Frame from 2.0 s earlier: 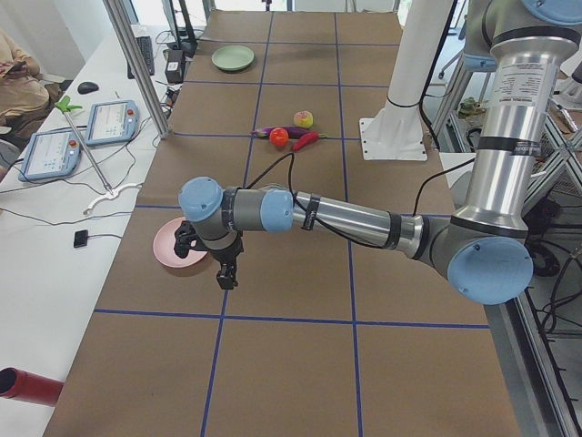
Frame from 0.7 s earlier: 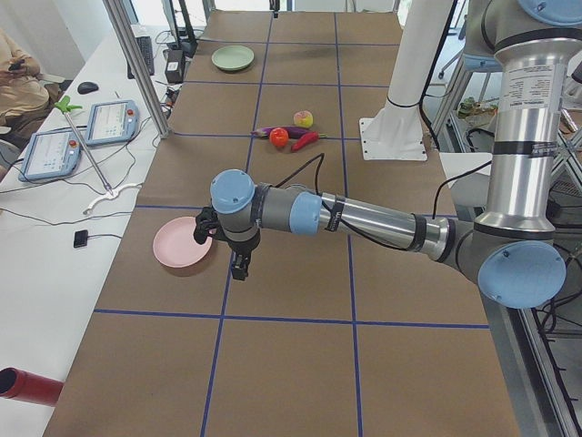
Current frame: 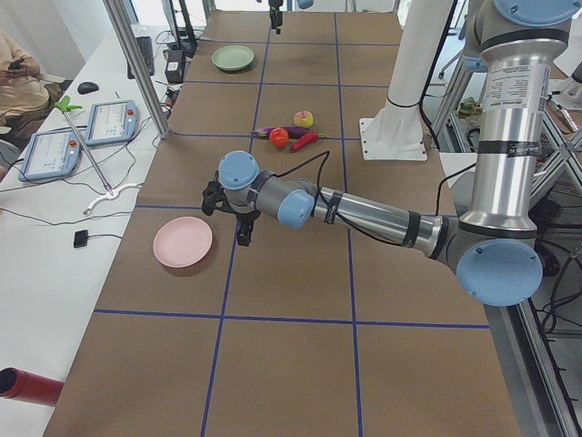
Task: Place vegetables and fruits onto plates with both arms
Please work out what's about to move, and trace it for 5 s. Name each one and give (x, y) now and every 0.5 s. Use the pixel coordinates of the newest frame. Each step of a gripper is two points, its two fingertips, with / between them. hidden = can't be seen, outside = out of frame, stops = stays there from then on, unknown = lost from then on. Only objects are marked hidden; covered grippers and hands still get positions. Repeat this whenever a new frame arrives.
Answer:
robot's left gripper: (247, 238)/(254, 210) (250, 203)/(253, 178) (254, 183)/(255, 160) (256, 178)/(257, 157) (256, 179)/(257, 157) (256, 179)/(257, 157) (256, 179)/(257, 158) (256, 177)/(257, 155) (258, 156)/(258, 136) (253, 133)/(253, 116) (256, 134)/(258, 120)
robot's right gripper: (278, 36)/(274, 32) (274, 49)/(272, 44) (275, 70)/(277, 64) (290, 97)/(294, 90) (301, 112)/(305, 105) (301, 118)/(306, 110) (300, 122)/(305, 113) (301, 122)/(305, 115) (284, 98)/(289, 93) (254, 73)/(258, 66) (232, 61)/(237, 53)

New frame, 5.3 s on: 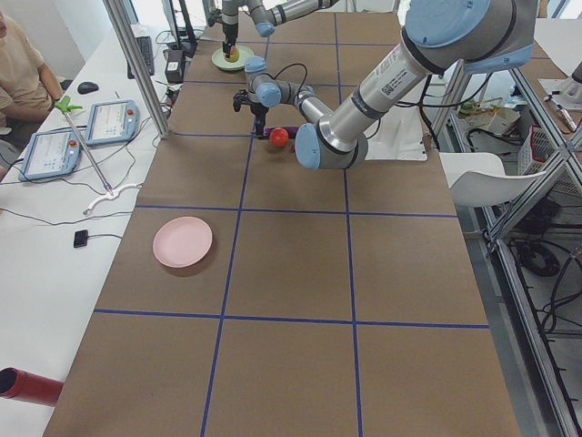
purple eggplant: (282, 132) (282, 132) (282, 132) (282, 132) (282, 132) (282, 132) (282, 132) (275, 118) (266, 102) (242, 126) (211, 169)
robot's left gripper: (261, 139)/(263, 126) (265, 142)/(267, 129) (265, 143)/(267, 130) (263, 138)/(265, 125) (261, 138)/(263, 125) (263, 141)/(266, 129) (265, 139)/(267, 129) (262, 124)/(262, 119) (252, 105)/(252, 99) (227, 124)/(228, 118) (190, 175)/(193, 168)
robot's right gripper: (229, 58)/(234, 50) (229, 56)/(234, 47) (231, 57)/(236, 48) (232, 56)/(236, 47) (232, 56)/(236, 47) (234, 57)/(239, 47) (233, 52)/(237, 41) (231, 51)/(236, 40) (234, 57)/(239, 47) (245, 80)/(250, 72) (264, 102)/(270, 94)

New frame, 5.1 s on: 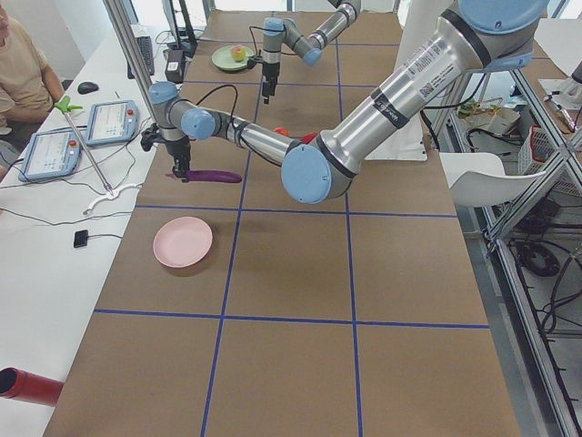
purple eggplant: (206, 176) (192, 208) (180, 235) (178, 237) stops
round red fruit: (279, 137) (279, 137) (279, 137) (279, 137) (279, 137) (279, 137) (279, 137) (279, 137) (275, 132) (262, 114) (245, 92)
robot's left gripper: (186, 183)/(188, 177) (163, 234)/(163, 226) (160, 247)/(159, 240) (158, 250)/(156, 242) (158, 251)/(153, 233) (158, 247)/(154, 228) (159, 245)/(155, 226) (159, 236)/(155, 217) (184, 198)/(176, 179) (237, 156)/(223, 141) (278, 141)/(263, 131)
robot's right gripper: (266, 104)/(272, 97) (274, 111)/(280, 104) (275, 112)/(280, 105) (276, 113)/(281, 105) (278, 118)/(284, 111) (277, 129)/(284, 122) (278, 136)/(285, 128) (277, 139)/(284, 131) (275, 136)/(281, 130) (254, 113)/(262, 108) (233, 88)/(240, 83)

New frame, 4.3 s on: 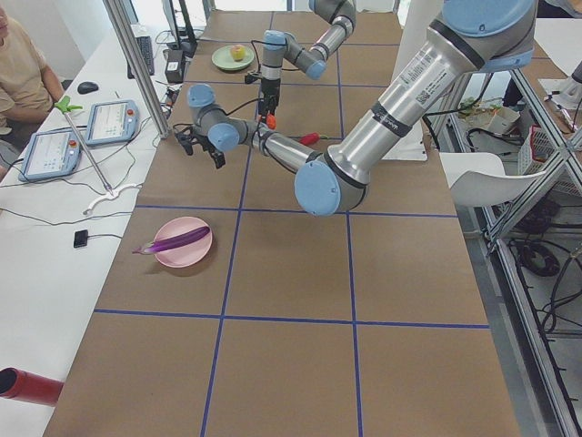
round red fruit: (267, 121) (250, 98) (233, 76) (217, 55) (217, 51) (221, 50) (223, 53) (223, 55) stops
red chili pepper: (306, 140) (306, 141) (305, 141) (305, 142) (307, 144) (302, 141) (272, 149) (226, 168) (182, 187) (176, 206) (170, 226)
robot's left gripper: (222, 166)/(210, 150) (266, 143)/(251, 132) (299, 142)/(284, 133) (314, 144)/(300, 137) (317, 145)/(305, 139) (310, 140)/(305, 137) (291, 136)/(286, 133) (251, 142)/(247, 137) (191, 190)/(188, 184) (168, 220)/(166, 214) (170, 221)/(167, 212)
robot's right gripper: (262, 122)/(269, 116) (239, 95)/(247, 90) (222, 74)/(228, 68) (215, 57)/(222, 50) (215, 52)/(222, 45) (219, 53)/(226, 46) (222, 55)/(231, 45) (221, 54)/(228, 45) (234, 57)/(240, 50) (246, 59)/(252, 52) (263, 56)/(267, 50)

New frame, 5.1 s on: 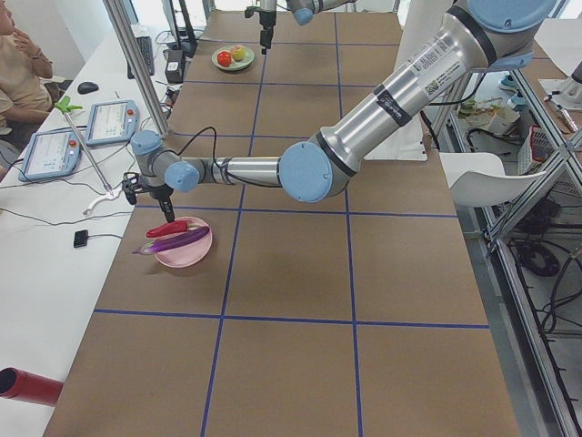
robot's left gripper: (171, 222)/(167, 211) (173, 215)/(168, 195) (195, 223)/(195, 200) (227, 255)/(232, 228) (238, 292)/(247, 262) (250, 297)/(258, 266) (258, 286)/(264, 255) (257, 281)/(264, 250) (256, 270)/(263, 240) stops
robot's right gripper: (264, 55)/(268, 50) (270, 51)/(274, 46) (275, 40)/(279, 35) (283, 26)/(284, 21) (286, 14)/(286, 7) (289, 8)/(288, 1) (289, 8)/(288, 1) (288, 10)/(287, 3) stops

